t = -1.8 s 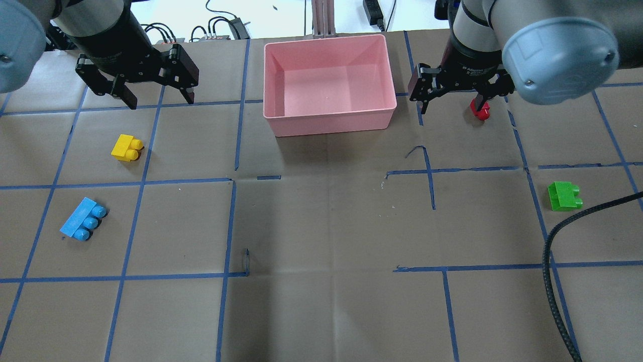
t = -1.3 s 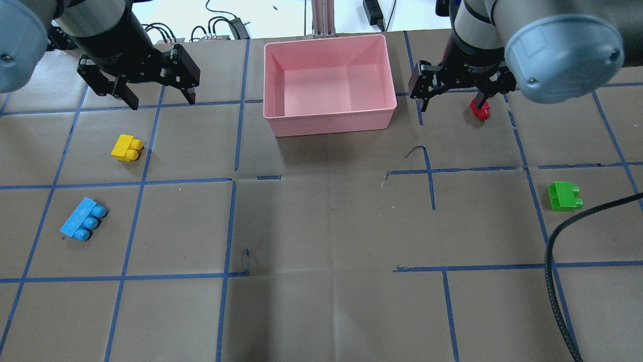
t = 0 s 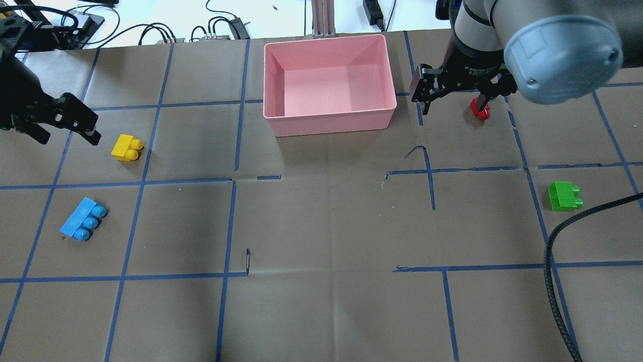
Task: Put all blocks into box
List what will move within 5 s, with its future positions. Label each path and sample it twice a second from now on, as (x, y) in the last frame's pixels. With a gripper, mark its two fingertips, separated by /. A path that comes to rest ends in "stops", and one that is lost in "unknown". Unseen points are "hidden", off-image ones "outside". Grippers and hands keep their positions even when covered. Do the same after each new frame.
blue three-stud block: (83, 218) (83, 218) (83, 218) (83, 218) (83, 218) (83, 218) (83, 218) (83, 218) (83, 219) (65, 203) (40, 176)
green block: (565, 196) (565, 196) (565, 196) (565, 196) (565, 196) (565, 196) (565, 196) (565, 196) (565, 196) (569, 194) (582, 176)
robot's left gripper: (52, 141)/(99, 141) (2, 159)/(37, 174) (7, 168)/(35, 189) (39, 179)/(68, 198) (63, 187)/(90, 202) (74, 201)/(99, 213) (80, 207)/(105, 219) (79, 210)/(102, 223) (83, 214)/(99, 223) (76, 210)/(92, 218) (39, 174)/(56, 184)
robot's right gripper: (425, 111)/(475, 109) (430, 110)/(480, 107) (489, 104)/(536, 97) (542, 119)/(586, 110) (550, 146)/(591, 140) (557, 171)/(596, 170) (552, 183)/(589, 183) (548, 189)/(585, 189) (547, 195)/(582, 195) (551, 196)/(575, 196) (567, 177)/(593, 177)

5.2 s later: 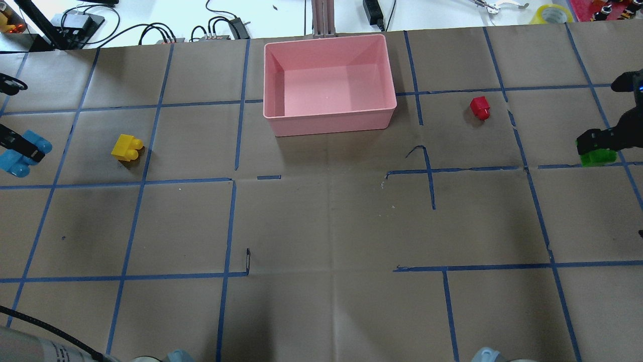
blue three-stud block: (24, 154) (58, 100) (159, 62) (246, 53) (285, 74) (295, 96) stops
green block: (597, 152) (573, 115) (510, 95) (455, 94) (432, 89) (417, 75) (389, 64) (354, 50) (345, 68) (338, 87) (340, 88)
robot's left gripper: (25, 150)/(43, 159) (55, 95)/(78, 100) (152, 59)/(177, 57) (239, 50)/(263, 43) (277, 73)/(298, 65) (277, 71)/(305, 60) (254, 48)/(289, 33) (181, 36)/(219, 24) (123, 58)/(161, 54) (67, 106)/(102, 109) (66, 127)/(98, 133)
robot's right gripper: (577, 152)/(605, 150) (554, 112)/(583, 108) (493, 92)/(520, 89) (432, 90)/(459, 89) (417, 85)/(443, 83) (402, 71)/(428, 70) (373, 60)/(399, 61) (338, 46)/(363, 46) (328, 42)/(352, 42) (325, 42)/(352, 42) (326, 45)/(362, 45)

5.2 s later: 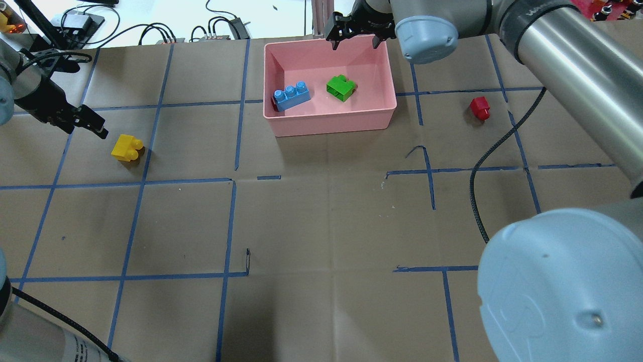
yellow block: (127, 148) (127, 148) (127, 148) (127, 148) (127, 147) (114, 130) (85, 90) (144, 58) (224, 50) (280, 63) (308, 71)
small red block: (480, 108) (480, 108) (480, 108) (480, 108) (480, 108) (480, 108) (483, 108) (492, 90) (500, 79) (486, 76) (445, 81)
robot's left gripper: (74, 131)/(105, 136) (93, 139)/(122, 142) (110, 146)/(137, 149) (116, 149)/(142, 152) (122, 151)/(139, 153) (109, 133)/(127, 136) (80, 94)/(100, 97) (123, 54)/(146, 54) (220, 55)/(243, 48) (280, 73)/(300, 64) (283, 74)/(305, 64)
robot's right gripper: (337, 49)/(374, 48) (410, 69)/(449, 65) (472, 80)/(510, 76) (474, 83)/(508, 78) (466, 96)/(497, 90) (466, 107)/(493, 102) (473, 108)/(487, 106) (480, 93)/(492, 91) (485, 81)/(498, 78) (481, 77)/(496, 73) (427, 81)/(443, 79)

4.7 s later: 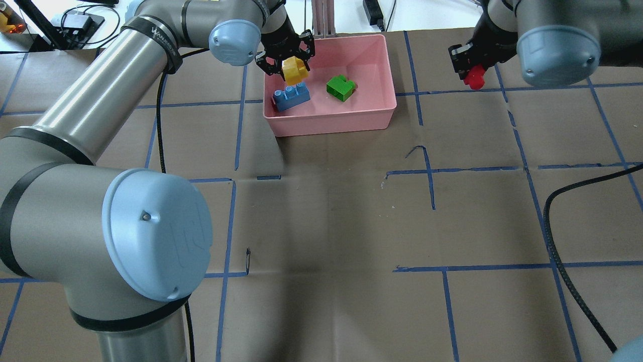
yellow block: (293, 69) (317, 72) (325, 72) (325, 72) hidden hidden hidden hidden (325, 72) stops
small red block: (475, 75) (425, 85) (399, 90) (368, 88) (338, 90) (331, 90) (332, 89) (333, 94) (335, 101) stops
robot's left gripper: (285, 76)/(305, 67) (274, 68)/(306, 53) (238, 53)/(274, 40) (183, 70)/(224, 65) (155, 84)/(200, 86) (148, 91)/(196, 93) (149, 95)/(197, 96) stops
robot's right gripper: (460, 77)/(476, 74) (409, 85)/(426, 84) (386, 91)/(403, 91) (358, 87)/(374, 88) (330, 88)/(344, 89) (324, 87)/(345, 88) (323, 87)/(360, 85) (323, 77)/(362, 75) (318, 54)/(357, 52) (336, 61)/(380, 57) (386, 85)/(440, 80)

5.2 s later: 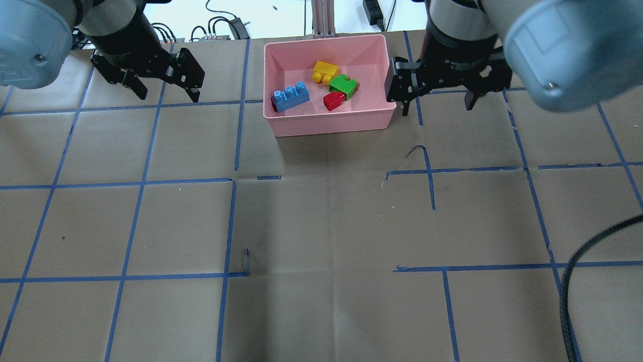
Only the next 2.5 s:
robot's right gripper: (406, 111)/(464, 107) (436, 154)/(494, 154) (431, 155)/(488, 157) (432, 145)/(489, 147) stops

